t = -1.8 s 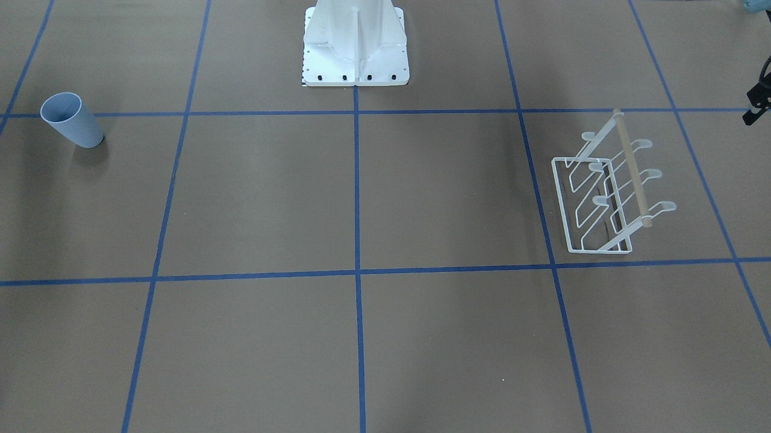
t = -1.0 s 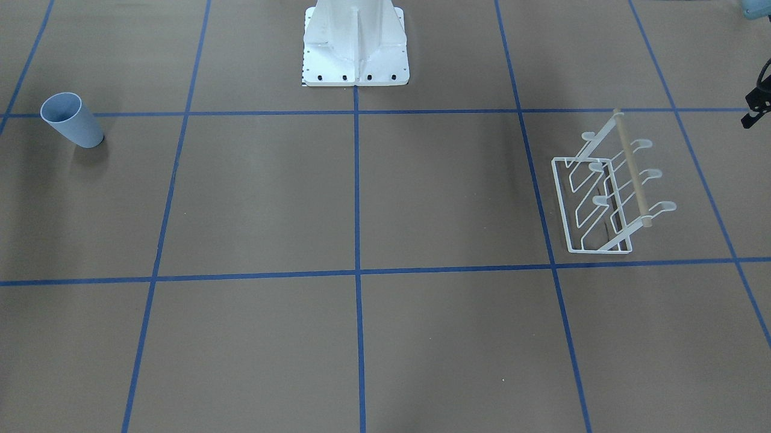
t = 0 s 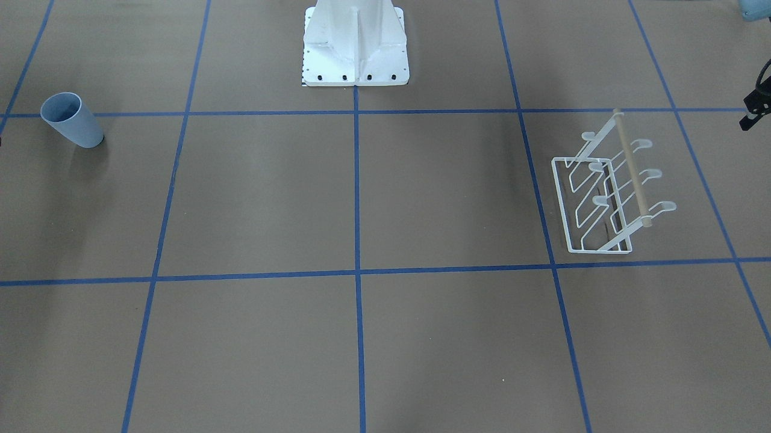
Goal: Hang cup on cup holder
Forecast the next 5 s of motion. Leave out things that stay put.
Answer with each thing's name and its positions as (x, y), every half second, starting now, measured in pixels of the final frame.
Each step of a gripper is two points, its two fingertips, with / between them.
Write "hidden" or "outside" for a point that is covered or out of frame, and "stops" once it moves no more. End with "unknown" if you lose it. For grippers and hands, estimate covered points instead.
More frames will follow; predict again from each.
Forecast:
light blue cup: (72, 120) (72, 120) (72, 120) (73, 120) (76, 120) (82, 125) (94, 134) (106, 143) (127, 143) (166, 125) (189, 116)
robot's left gripper: outside/(745, 127) outside/(744, 128) outside/(745, 131) outside/(745, 132) outside/(745, 134) outside/(745, 136) outside/(742, 143) (717, 171)/(670, 164) (602, 167)/(559, 152) (484, 153)/(444, 132) (437, 144)/(399, 122)
robot's right gripper: outside (54, 121)/(9, 136) (61, 117)/(18, 132) (64, 115)/(25, 129) (64, 118)/(34, 129) (55, 118)/(54, 118) (38, 122)/(36, 123) (59, 152)/(58, 152) (95, 145)/(94, 146) (139, 131)/(138, 132) (173, 133)/(172, 134)

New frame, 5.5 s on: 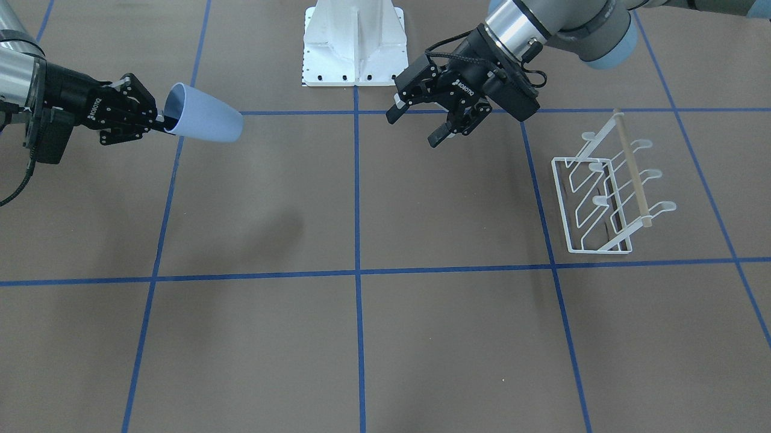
light blue cup: (202, 113) (245, 93) (287, 73) (308, 58) (319, 46) (324, 40) (322, 35) stops
robot's left gripper: (431, 142)/(393, 119) (426, 138)/(389, 116) (402, 118)/(378, 90) (386, 85)/(376, 58) (371, 73)/(366, 45) (366, 62)/(364, 34) (358, 50)/(359, 21) (354, 47)/(357, 17) (349, 48)/(352, 19) (345, 45)/(347, 18) (340, 42)/(341, 20)
robot's right gripper: (180, 126)/(179, 128) (221, 100)/(220, 102) (274, 81)/(274, 83) (292, 75)/(292, 76) (304, 57)/(305, 59) (311, 50)/(311, 51) (308, 49)/(308, 51) (307, 41)/(308, 42) stops

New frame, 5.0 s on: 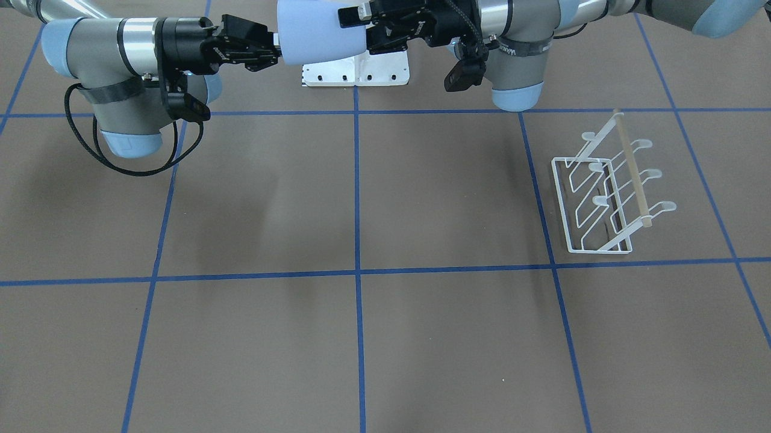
light blue cup: (320, 31) (327, 43) (334, 56) (432, 109) (530, 162) (628, 216) (628, 210) (618, 199) (611, 196) (604, 193) (602, 194)
robot's left gripper: (340, 42)/(341, 20) (343, 46)/(343, 24) (369, 93)/(362, 69) (496, 148)/(478, 129) (649, 189)/(622, 177) (667, 207)/(630, 201) (657, 204)/(617, 204) (647, 187)/(608, 187) (628, 185)/(590, 184) stops
robot's right gripper: (309, 42)/(310, 45) (268, 34)/(281, 62) (182, 70)/(192, 110) (86, 127)/(80, 164) outside outside outside outside stops

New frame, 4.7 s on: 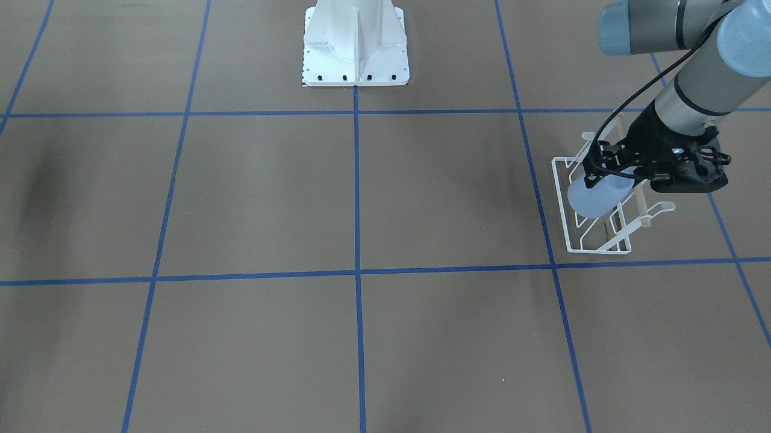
light blue cup: (601, 192) (602, 196) (599, 201) (590, 208) (585, 211) stops
robot's left gripper: (627, 183)/(590, 183) (627, 187)/(591, 187) (621, 194)/(586, 193) (625, 193)/(582, 191) (661, 195)/(611, 186) (768, 188)/(714, 180) outside/(751, 168) outside/(744, 165) outside/(740, 165) outside/(734, 163) outside/(740, 166)

